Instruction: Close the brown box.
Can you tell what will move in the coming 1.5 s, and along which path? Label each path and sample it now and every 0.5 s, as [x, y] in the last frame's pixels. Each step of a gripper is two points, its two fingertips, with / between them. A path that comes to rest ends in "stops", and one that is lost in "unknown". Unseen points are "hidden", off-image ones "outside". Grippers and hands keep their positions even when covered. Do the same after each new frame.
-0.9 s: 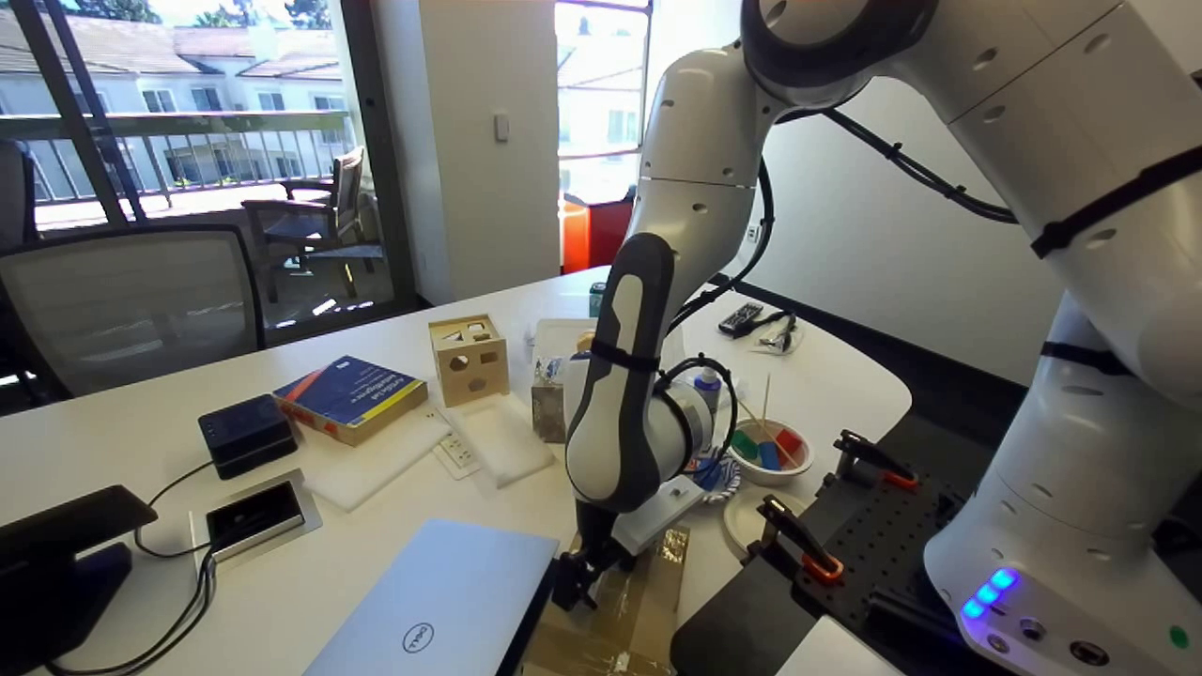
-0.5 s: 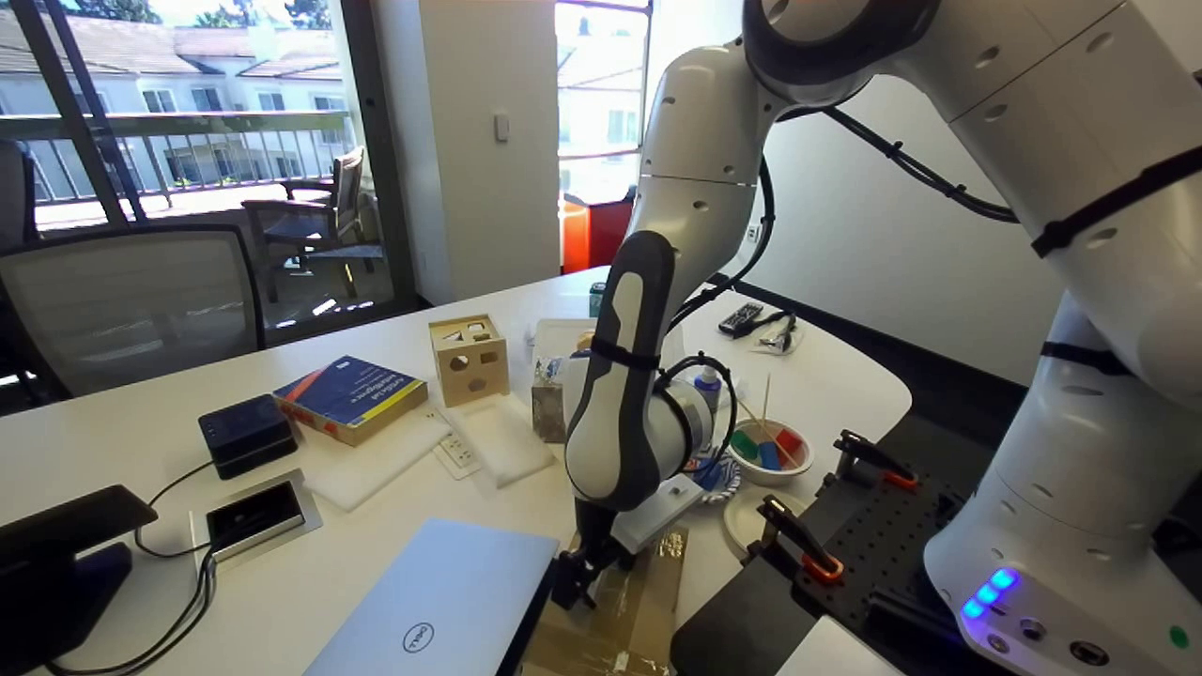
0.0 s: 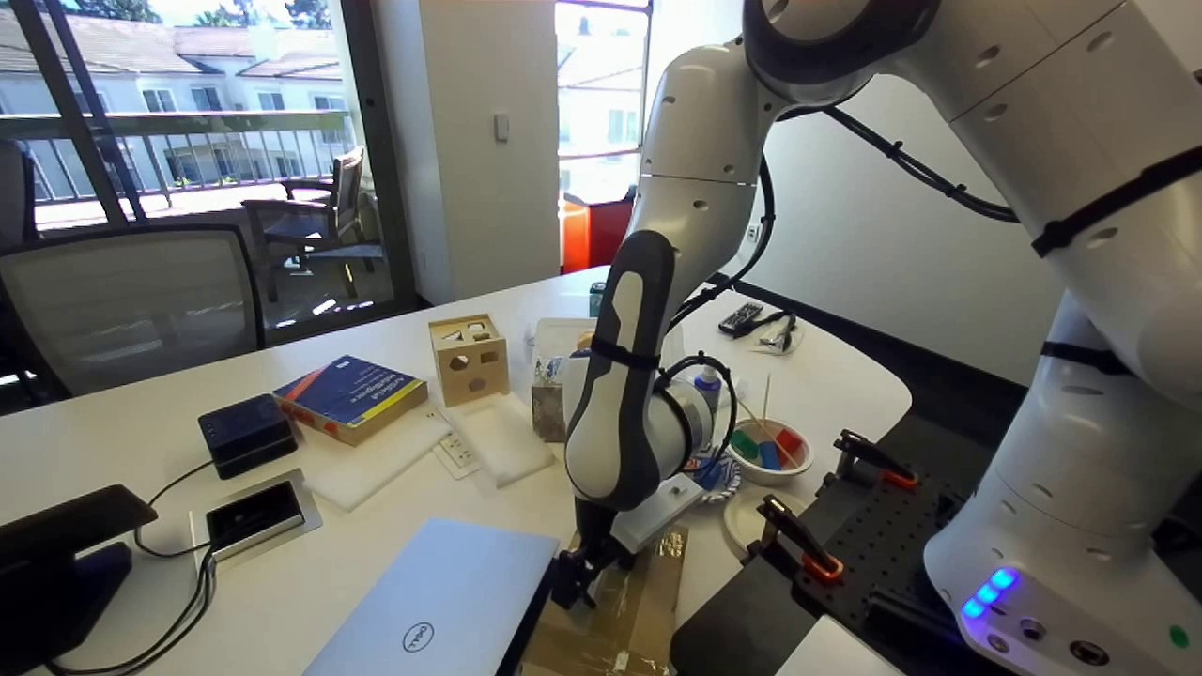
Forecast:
robot gripper: [562, 605]/[580, 588] [581, 538]/[601, 502] [608, 438]/[625, 405] [638, 321]/[651, 302]

